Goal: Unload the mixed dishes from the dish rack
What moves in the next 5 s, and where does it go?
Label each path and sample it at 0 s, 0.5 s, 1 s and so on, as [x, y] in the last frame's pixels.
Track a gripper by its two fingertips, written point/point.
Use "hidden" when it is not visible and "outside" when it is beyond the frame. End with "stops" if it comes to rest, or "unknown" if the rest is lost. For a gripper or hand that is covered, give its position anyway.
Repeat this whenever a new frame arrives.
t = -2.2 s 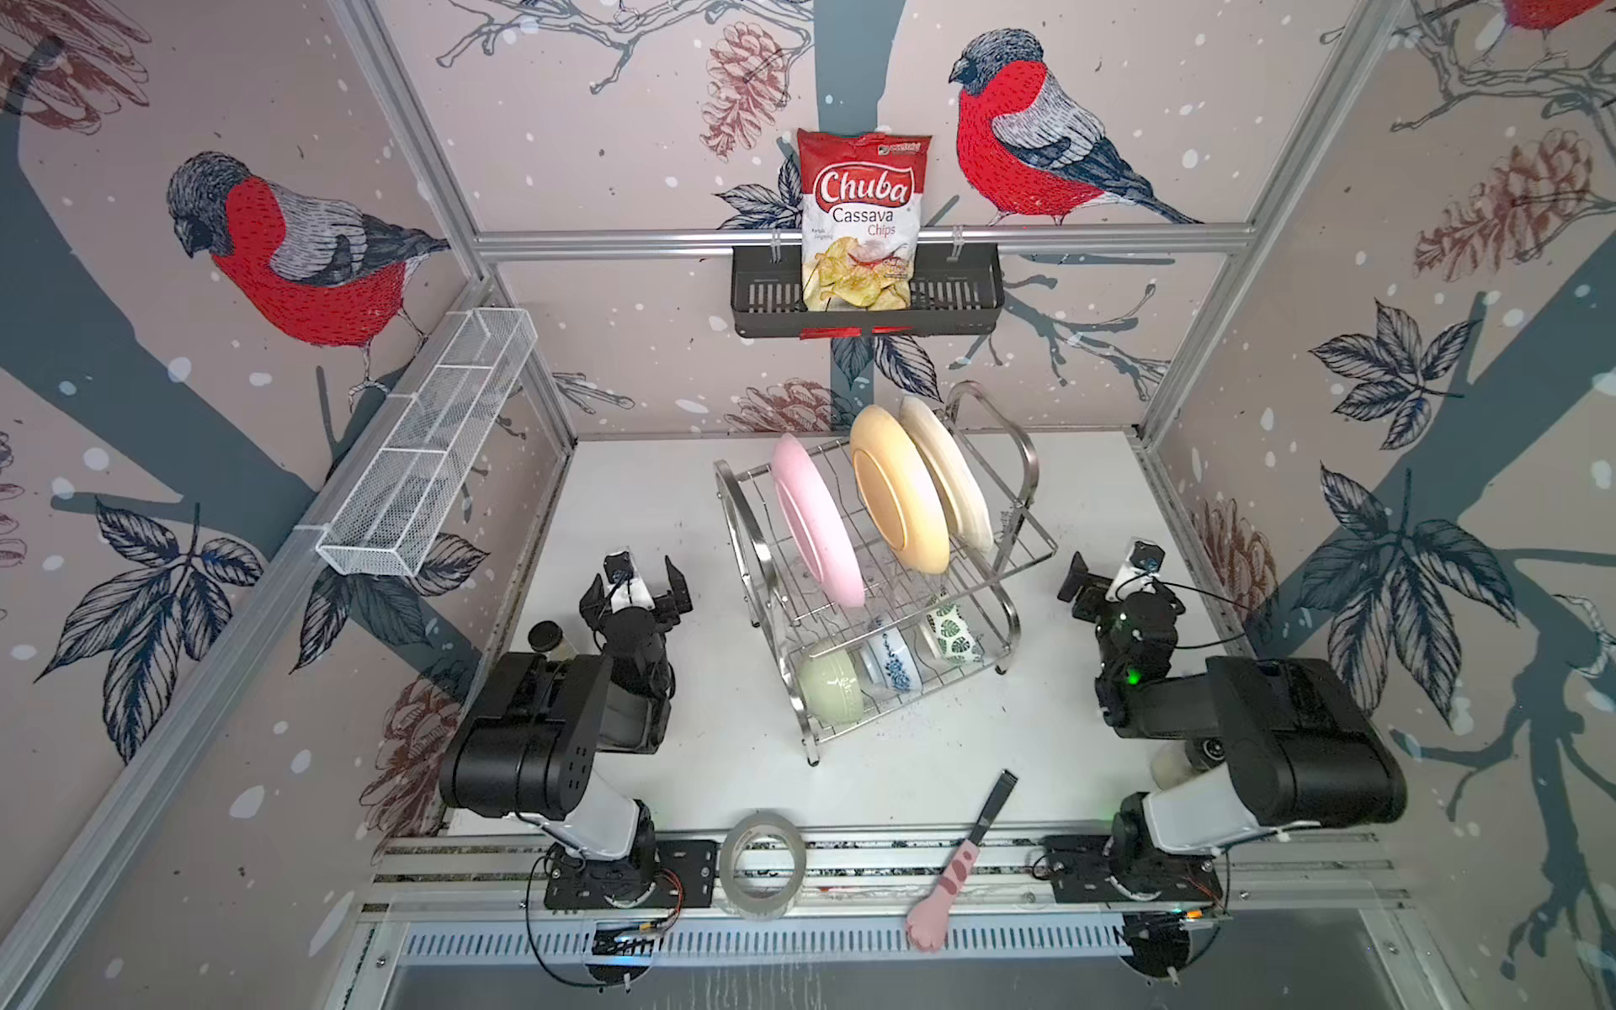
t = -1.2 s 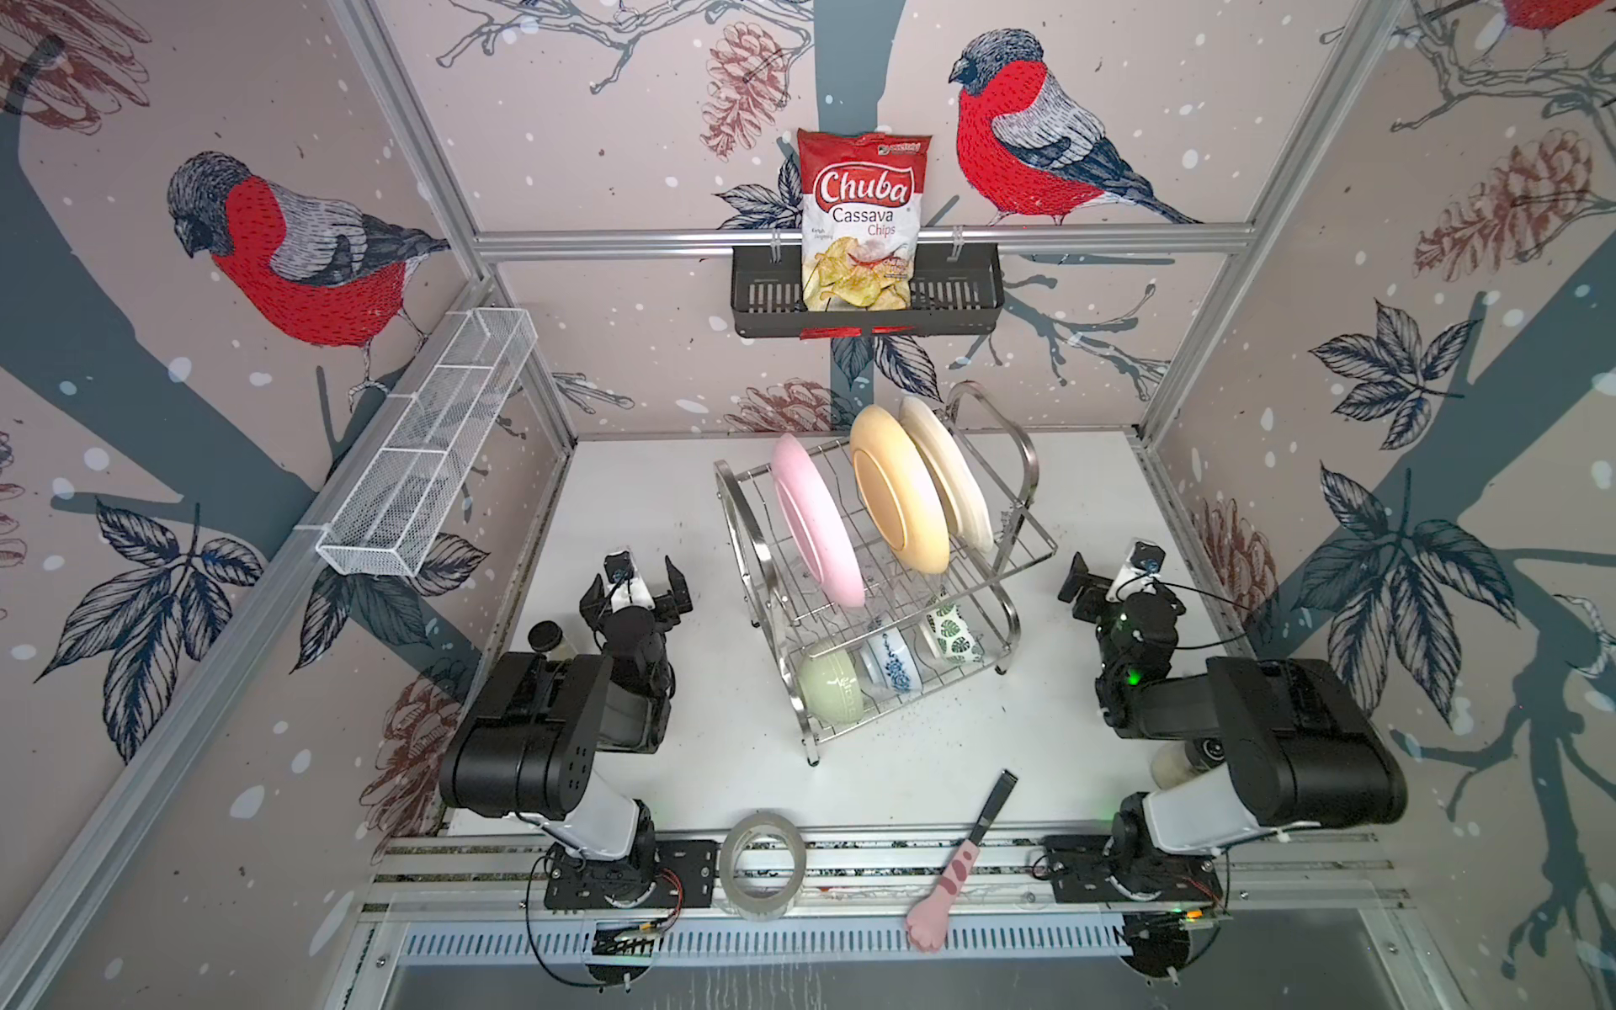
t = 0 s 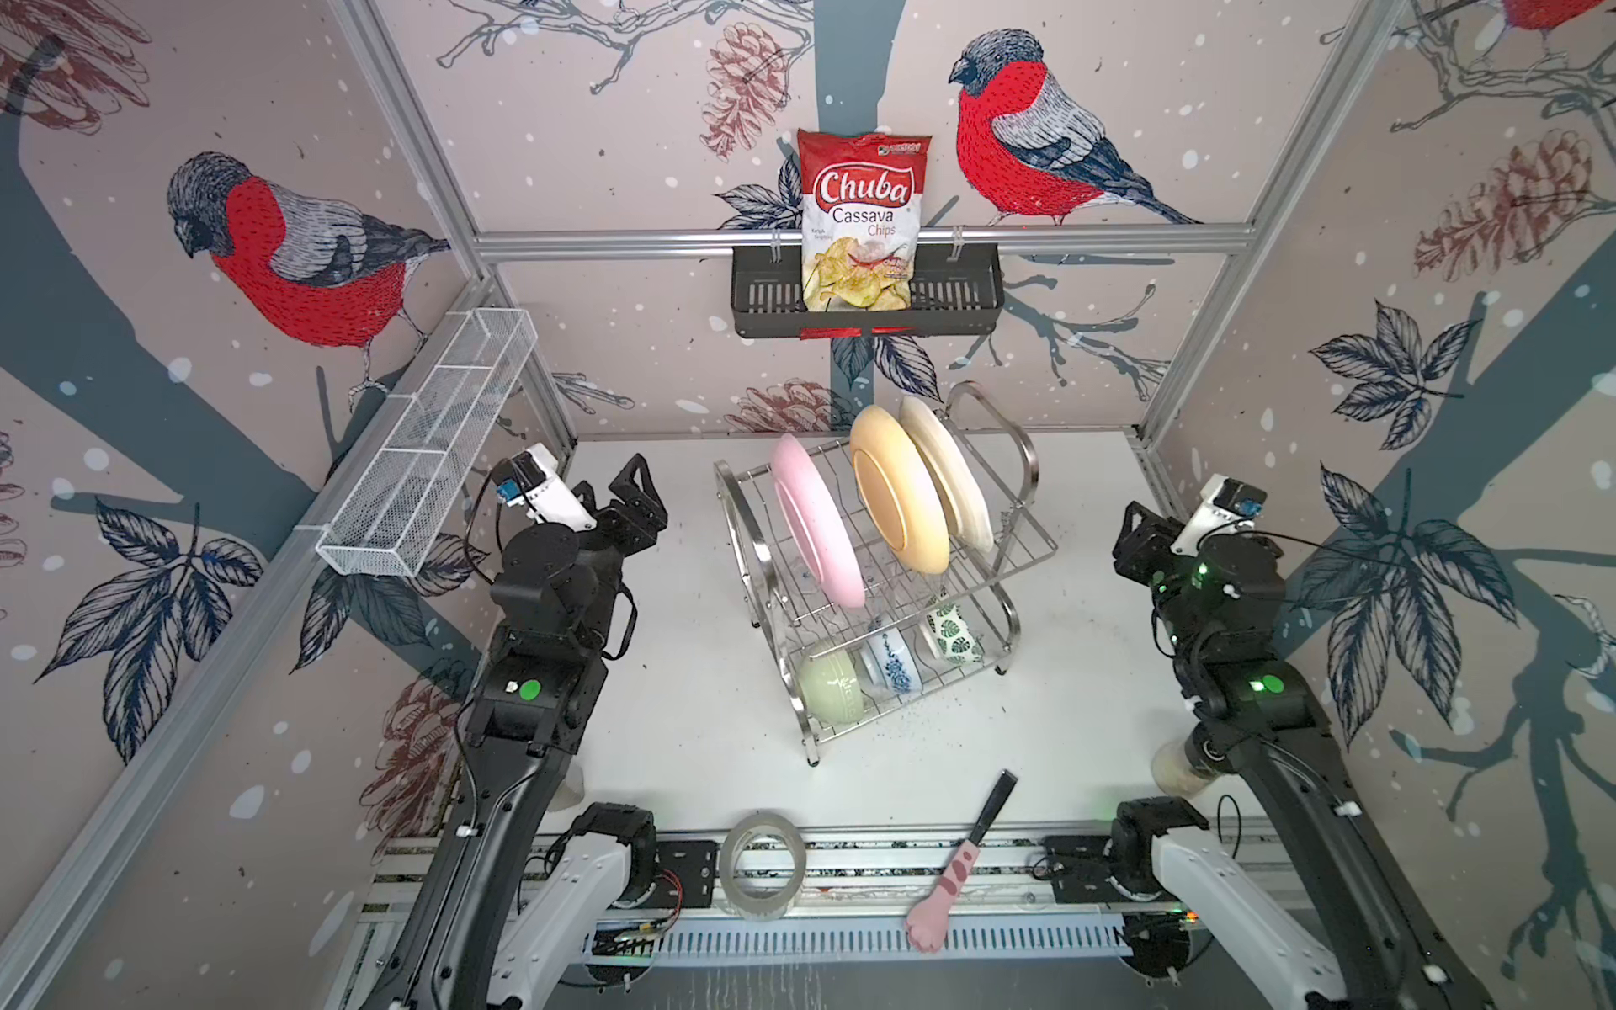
metal two-tier dish rack: [884, 571] [884, 571] [884, 571] [885, 570] [891, 561] [887, 537] [884, 509] [881, 480] [884, 457] stops
cream floral plate: [947, 480] [947, 480] [947, 480] [949, 478] [954, 470] [946, 453] [940, 426] [934, 396] [937, 371] [937, 371] [937, 391]
yellow plate: [899, 490] [899, 490] [899, 490] [902, 488] [910, 478] [903, 459] [895, 430] [886, 399] [889, 376] [889, 374] [889, 390]
pink plate: [818, 520] [818, 520] [818, 520] [821, 519] [829, 509] [818, 479] [813, 445] [811, 412] [818, 384] stops
pale green bowl: [831, 687] [831, 687] [831, 687] [831, 686] [828, 675] [816, 645] [811, 611] [808, 576] [813, 545] stops
blue and white bowl: [891, 662] [891, 662] [891, 662] [891, 661] [889, 653] [876, 629] [870, 598] [866, 566] [869, 538] [869, 535] [869, 553]
green leaf-patterned bowl: [949, 634] [949, 634] [949, 634] [949, 633] [947, 627] [936, 610] [930, 582] [924, 553] [927, 530] [927, 530] [927, 552]
robot's left gripper: [590, 482]/[641, 458] [624, 495]/[665, 480] [665, 522]/[705, 512] [708, 531]/[747, 523] [741, 526]/[777, 519] [730, 498]/[767, 492] [721, 456]/[756, 450] [727, 411]/[762, 406] [740, 378]/[772, 373] [741, 374]/[773, 367] [719, 380]/[759, 372]
robot's right gripper: [1131, 504]/[1166, 520] [1071, 443]/[1095, 444] [1008, 451]/[1032, 445] [1009, 461]/[1034, 455] [1023, 456]/[1036, 453] [1014, 447]/[1026, 445] [996, 425]/[1008, 424] [995, 394]/[1007, 393] [997, 372]/[1008, 372] [986, 371]/[1007, 370] [982, 401]/[1017, 398]

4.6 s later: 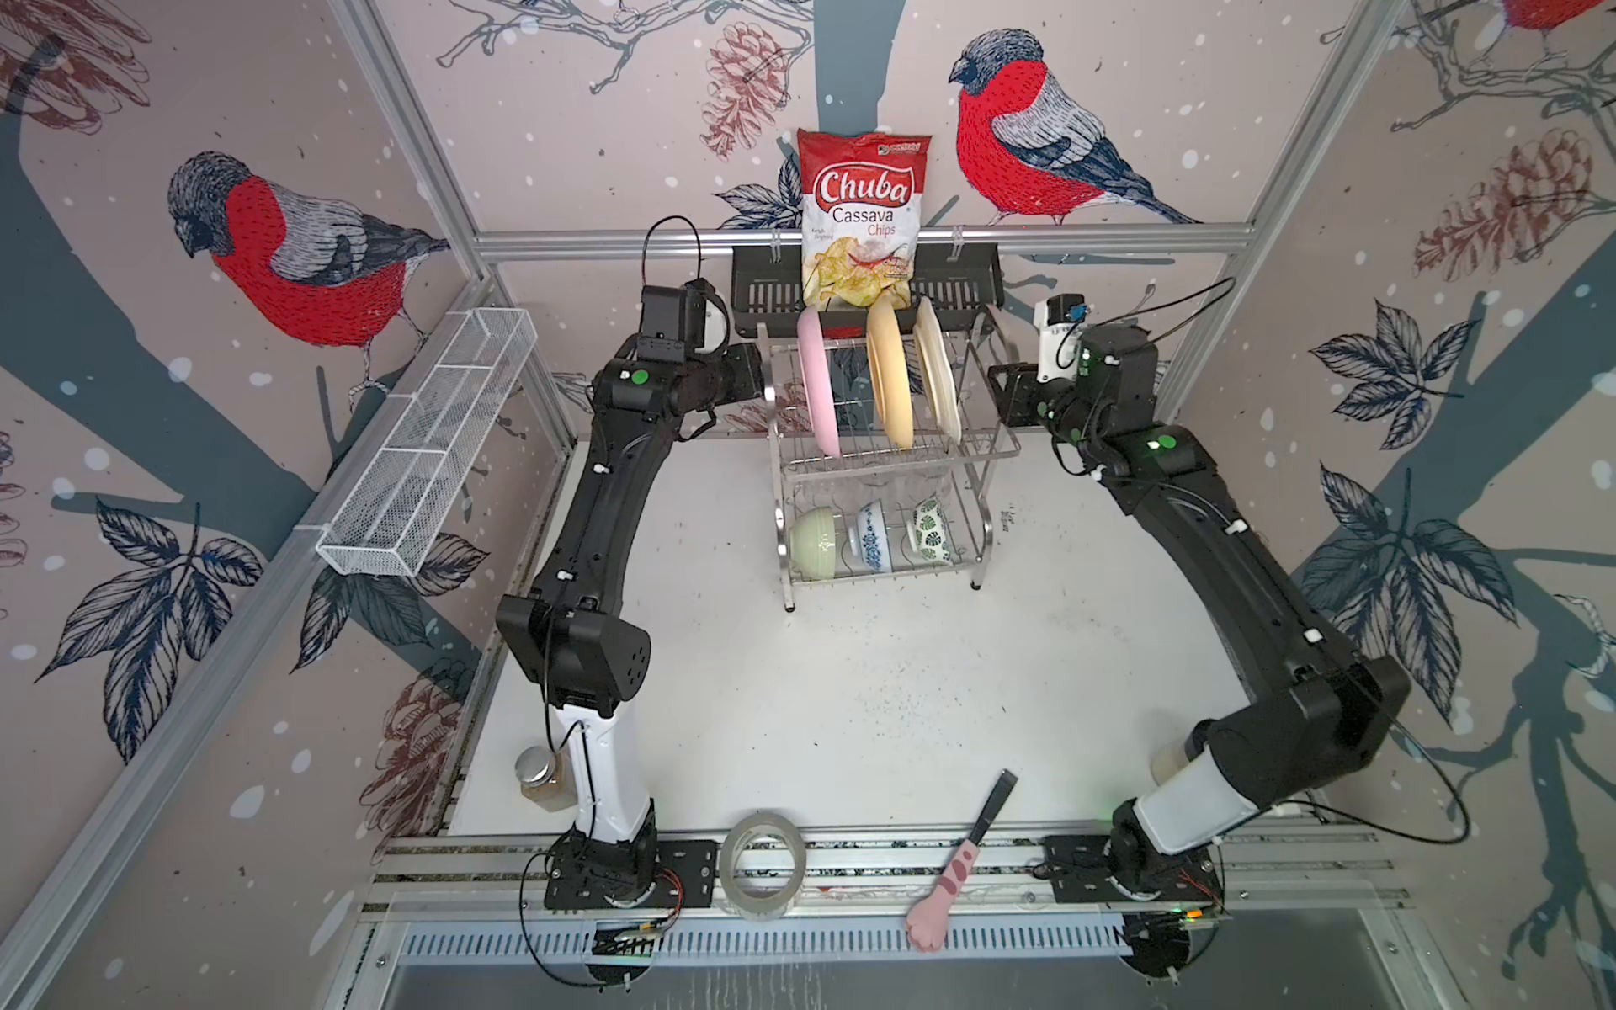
robot's left gripper: [739, 375]/[772, 367] [716, 384]/[757, 376] [733, 393]/[775, 385] [768, 380]/[786, 377] [767, 362]/[778, 359] [754, 363]/[789, 356] [728, 391]/[770, 383] [731, 429]/[771, 422] [737, 426]/[776, 419] stops
robot's right gripper: [983, 373]/[1008, 372] [981, 404]/[1018, 401] [986, 405]/[1018, 403] [990, 383]/[1003, 383] [980, 364]/[991, 364] [971, 352]/[1011, 352] [980, 354]/[1015, 349] [933, 358]/[955, 352] [913, 364]/[929, 359] [918, 353]/[928, 351] [927, 350]/[935, 349]

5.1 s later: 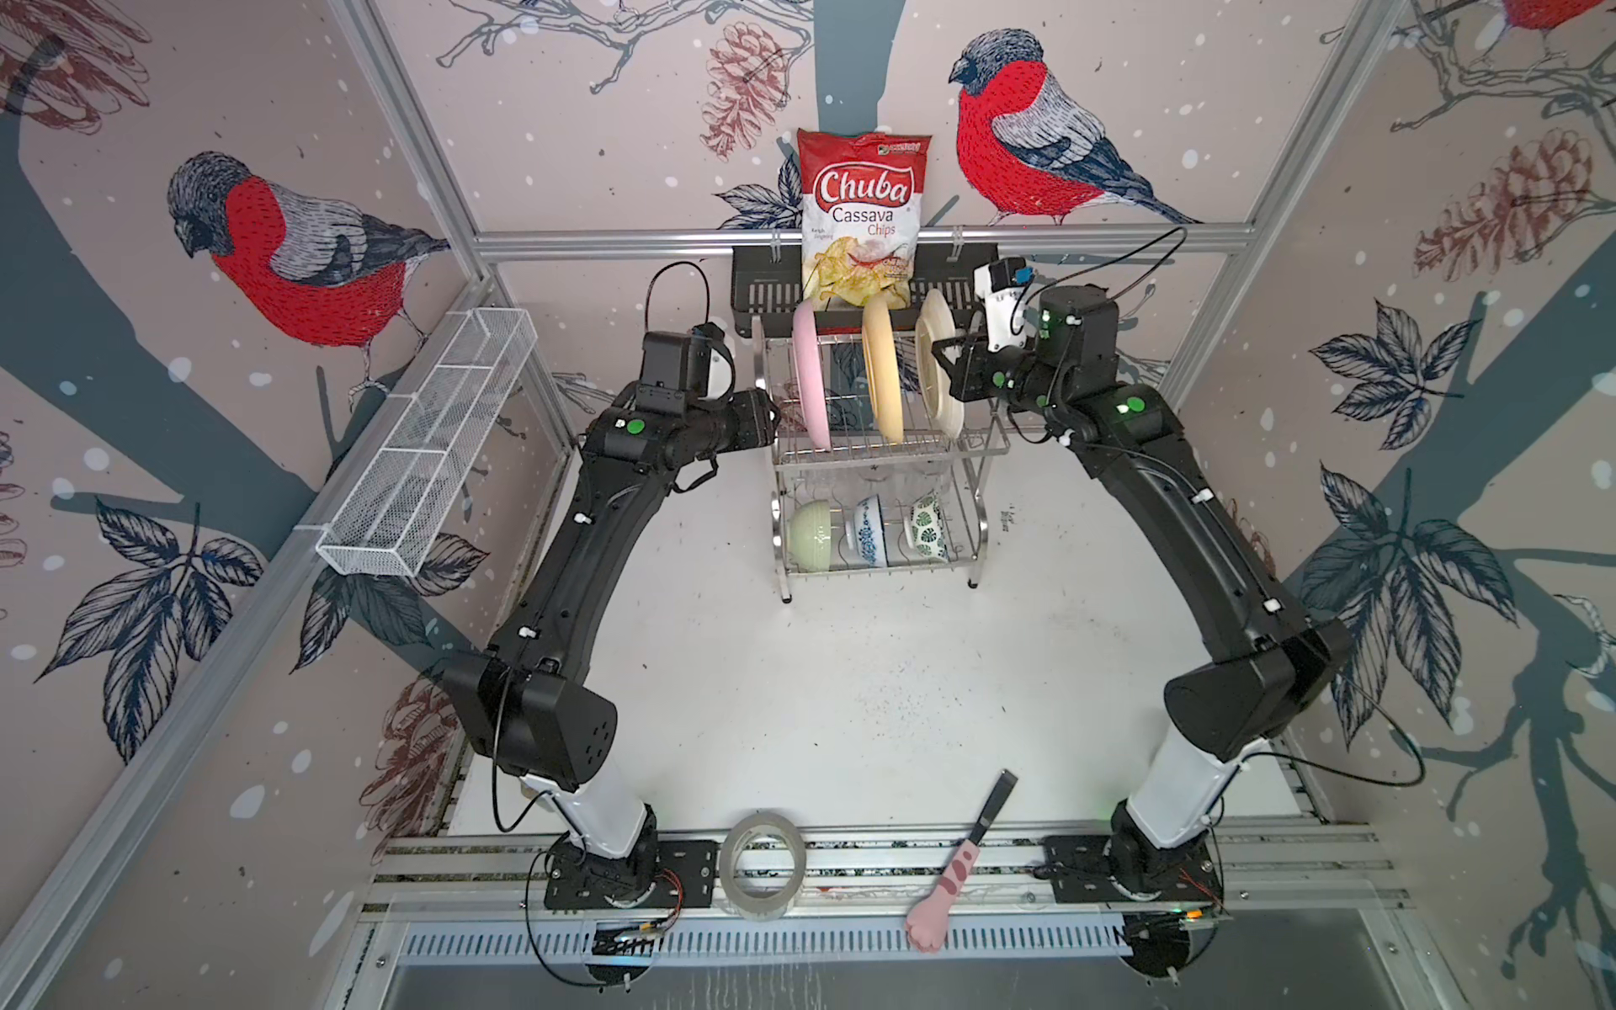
cream floral plate: [942, 364] [949, 361] [956, 362] [963, 363] [928, 469] [871, 567] [832, 627] [816, 620] [805, 606] [805, 621] [808, 634]
robot's left gripper: [742, 420]/[779, 414] [741, 420]/[779, 414] [742, 420]/[779, 414] [726, 401]/[771, 393] [684, 439]/[750, 426] [686, 532]/[747, 522] [725, 566]/[777, 556] [740, 608]/[780, 603] [769, 590]/[777, 587] [772, 600]/[779, 598] [775, 613]/[782, 612]
robot's right gripper: [930, 349]/[937, 348] [951, 337]/[957, 338] [958, 307]/[963, 308] [970, 327]/[976, 326] [929, 484]/[934, 479] [850, 638]/[857, 631] [799, 670]/[804, 663] [769, 665]/[772, 658] [761, 641]/[766, 636] [735, 664]/[765, 625] [799, 647]/[821, 612]

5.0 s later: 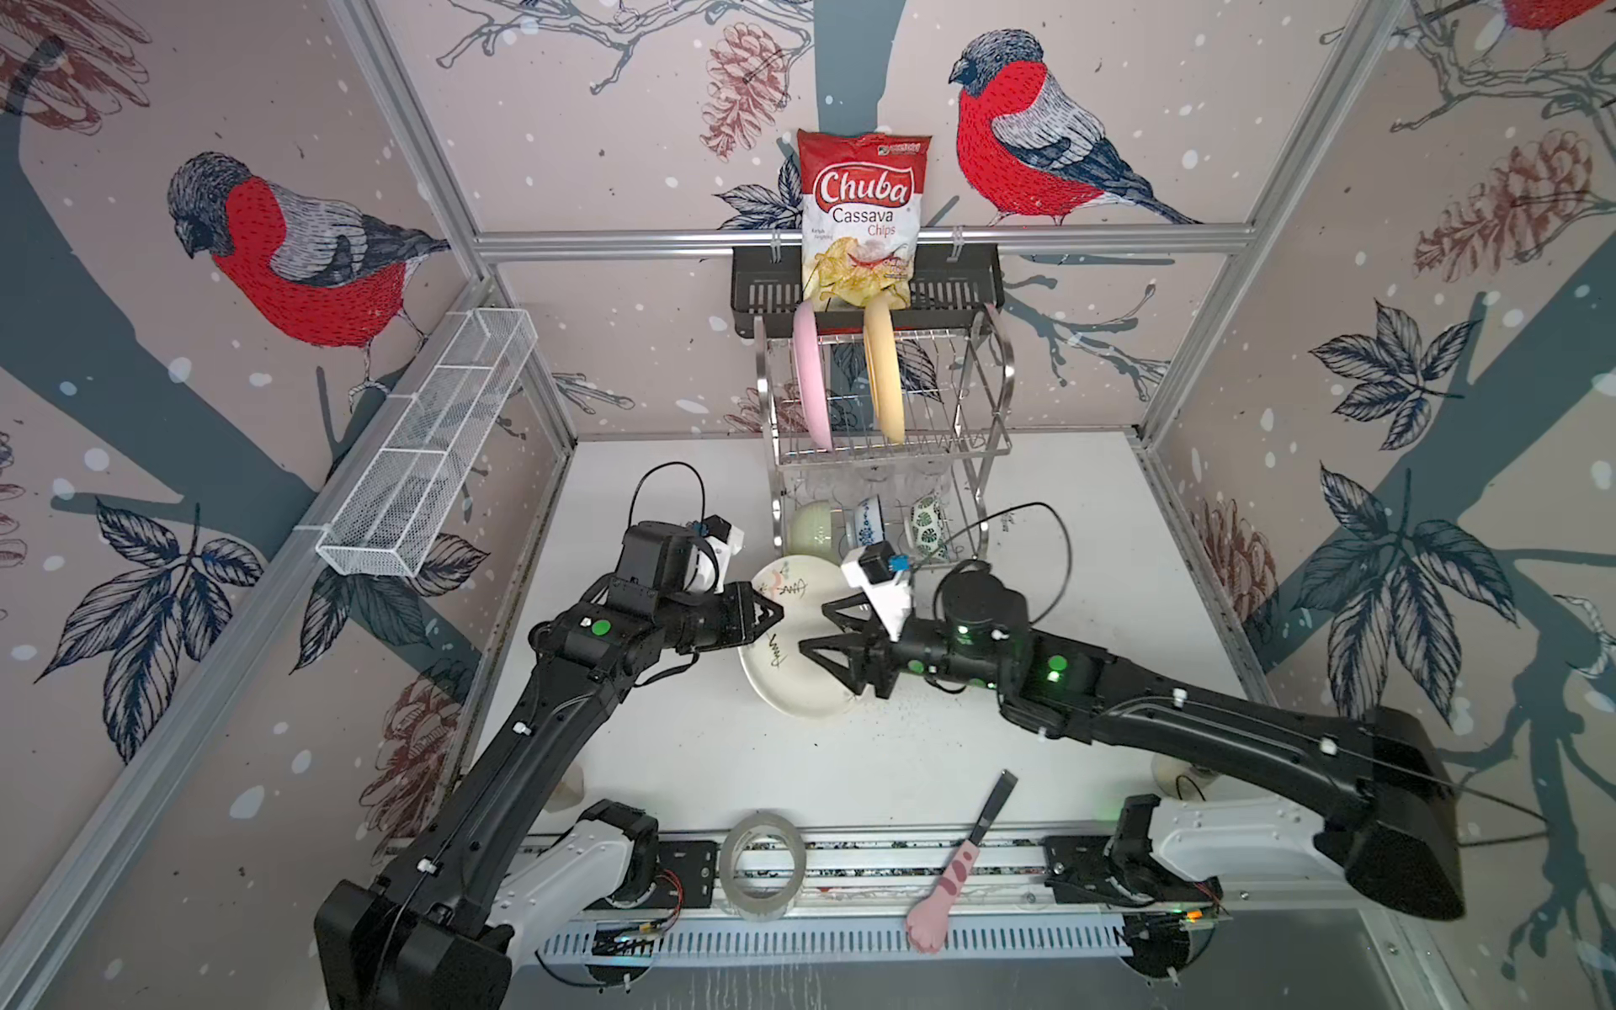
cream floral plate: [808, 634] [810, 630] [812, 630] [812, 639] [826, 658] [836, 670] stops
robot's left gripper: [775, 613]/[782, 612] [779, 609]/[785, 607] [775, 606]/[780, 604] [780, 610]/[784, 608] [773, 644]/[785, 639] [764, 658]/[772, 654] [760, 672]/[766, 668] [752, 675]/[774, 663] [752, 677]/[783, 659] [757, 675]/[789, 657] [735, 600]/[769, 584]
robot's right gripper: [799, 647]/[821, 612] [884, 604]/[900, 596] [868, 623]/[875, 620] [863, 624]/[865, 625] [881, 655]/[883, 656] [885, 666]/[888, 667] [884, 673]/[887, 674] [885, 676]/[888, 678] [885, 674]/[891, 679] [882, 663]/[902, 676] [938, 601]/[964, 611]

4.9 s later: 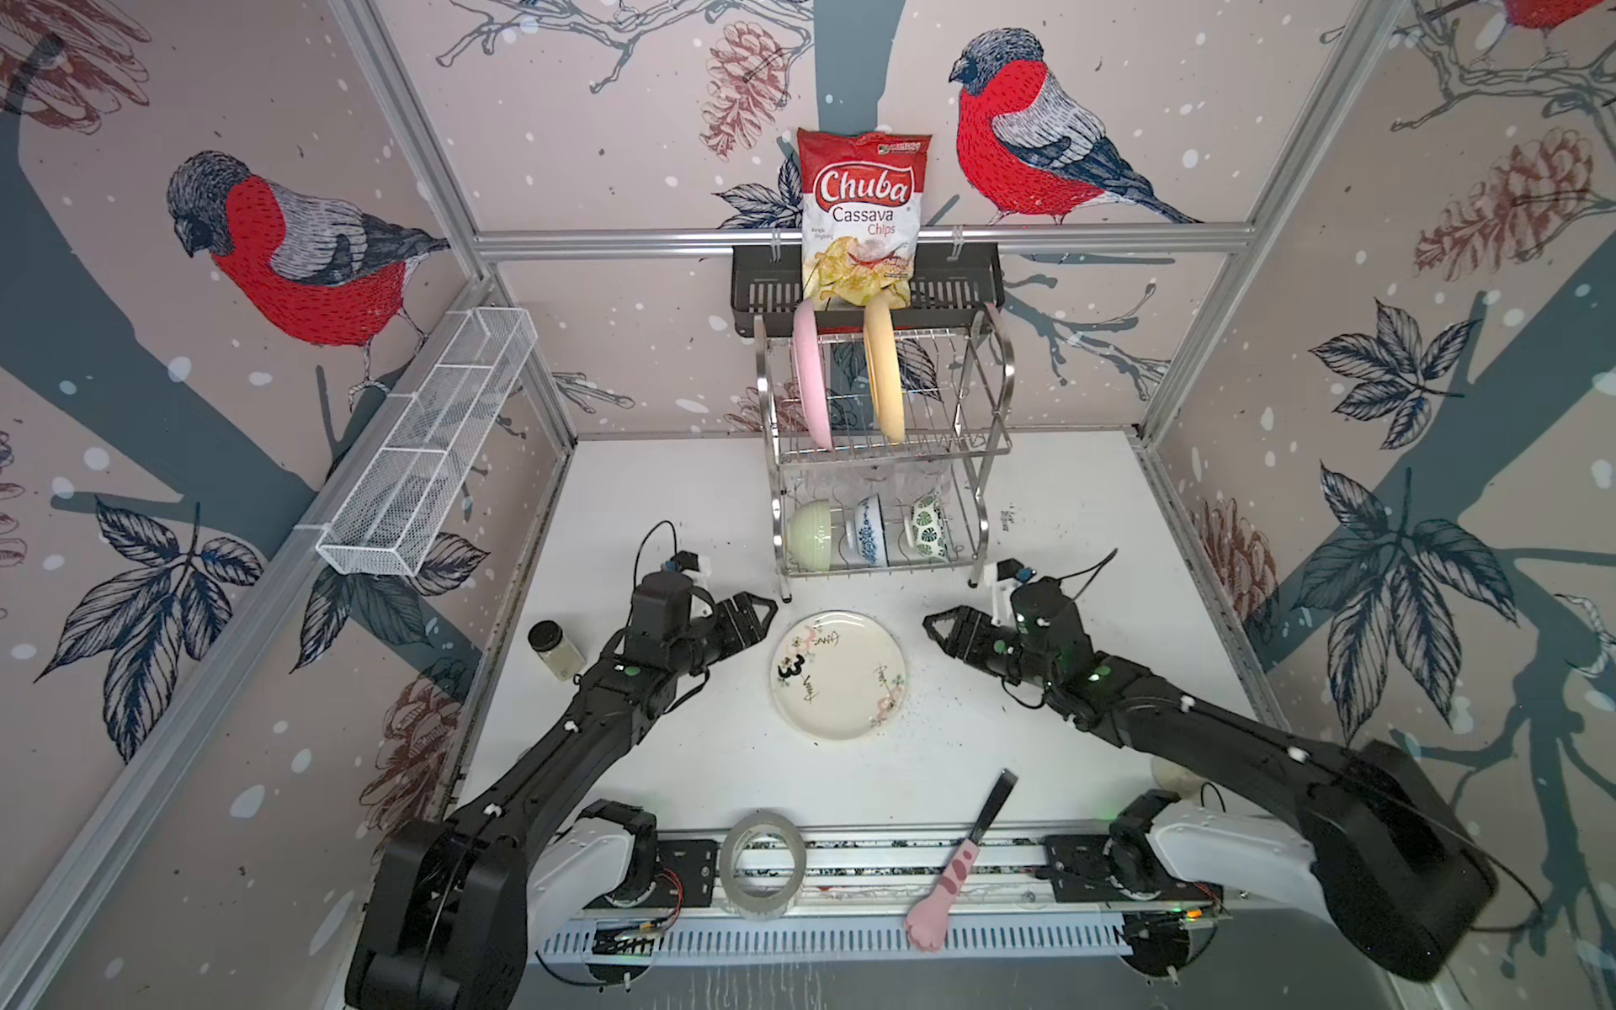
yellow plate: [884, 369] [884, 369] [884, 369] [885, 369] [889, 367] [894, 362] [891, 390] [881, 448] [861, 515] [828, 576] [837, 590]
robot's left gripper: [741, 625]/[775, 607] [716, 503]/[757, 489] [722, 408]/[763, 395] [739, 388]/[774, 378] [759, 379]/[774, 375] [762, 384]/[777, 380] [759, 388]/[779, 382] [729, 386]/[774, 374] [711, 427]/[770, 413] [720, 532]/[775, 519] [768, 580]/[798, 572]
robot's right gripper: [924, 623]/[950, 635] [959, 519]/[989, 522] [916, 407]/[950, 403] [895, 356]/[927, 352] [877, 364]/[900, 362] [882, 356]/[889, 356] [888, 347]/[896, 347] [902, 386]/[910, 382] [850, 554]/[860, 544] [797, 628]/[804, 619] [787, 635]/[792, 626]

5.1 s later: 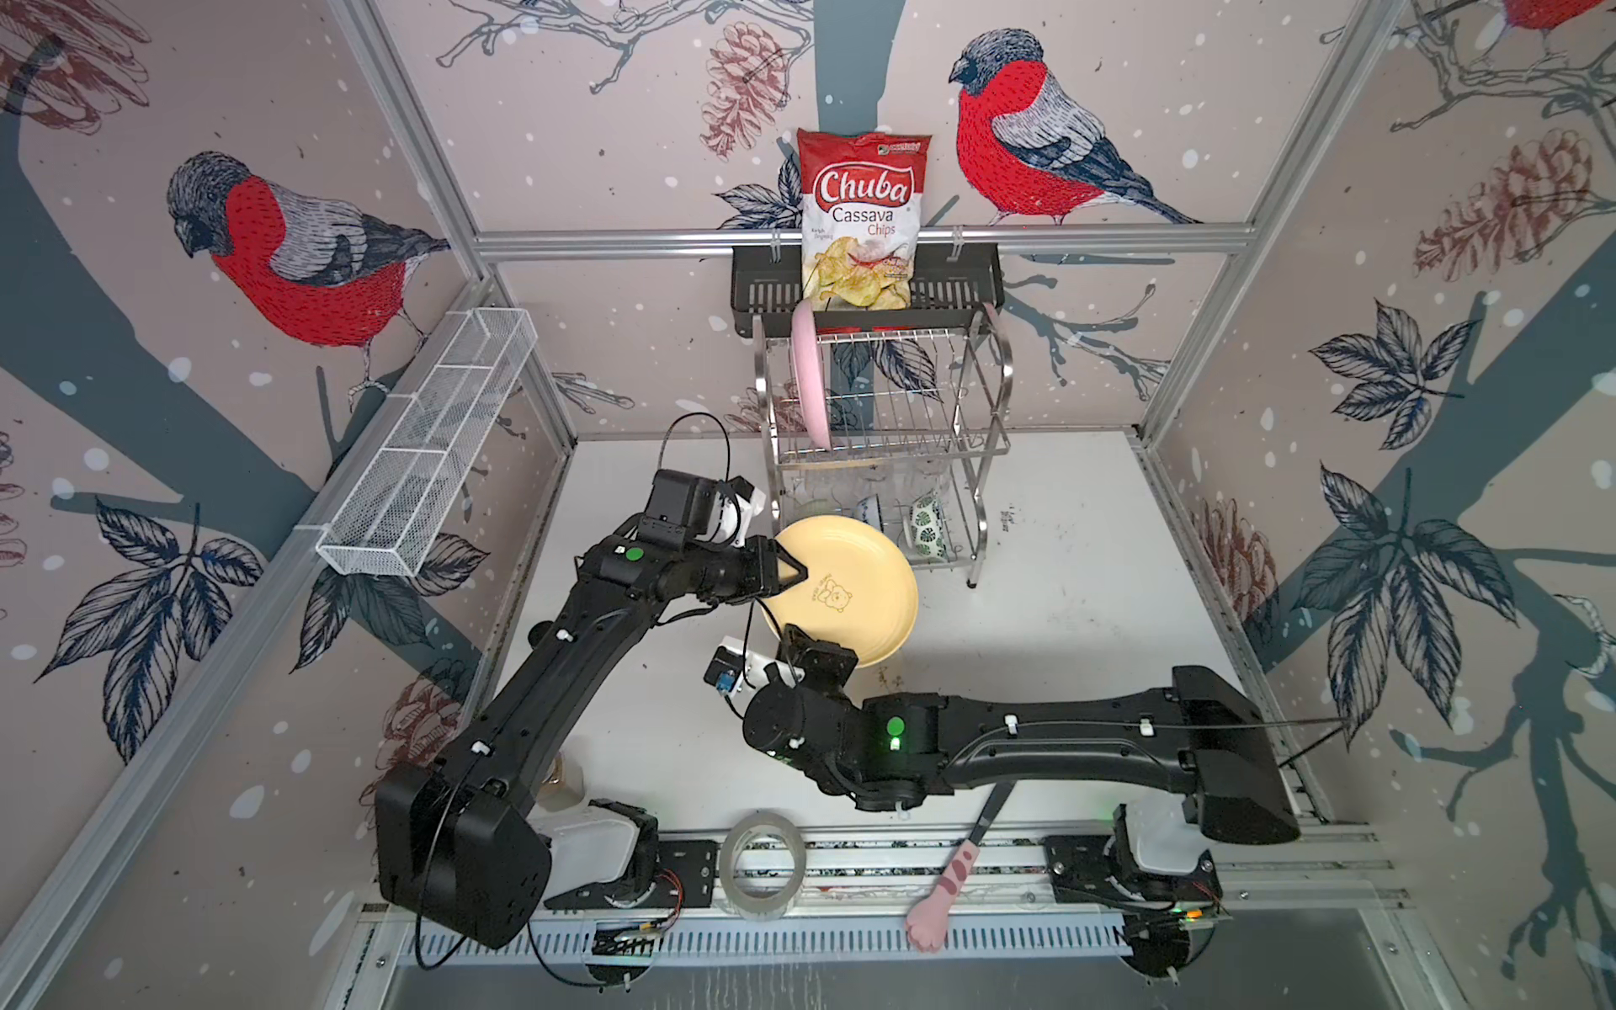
yellow plate: [841, 591] [846, 592] [848, 595] [835, 600] [823, 606] [822, 613] [835, 639] [840, 655] [836, 663] stops
robot's left gripper: [785, 579]/[806, 574] [797, 567]/[804, 565] [804, 577]/[810, 575] [797, 582]/[803, 580] [782, 586]/[788, 584] [776, 590]/[785, 587] [737, 595]/[779, 582] [726, 599]/[774, 585] [725, 599]/[774, 585] [725, 597]/[774, 583] [706, 508]/[757, 495]
robot's right gripper: [784, 635]/[789, 626] [785, 627]/[791, 616] [785, 646]/[816, 602] [864, 583]/[885, 553] [890, 579]/[906, 578] [874, 594]/[877, 594] [892, 622]/[896, 622] [885, 642]/[889, 642] [887, 646]/[891, 646] [882, 647]/[904, 645] [877, 579]/[908, 573]

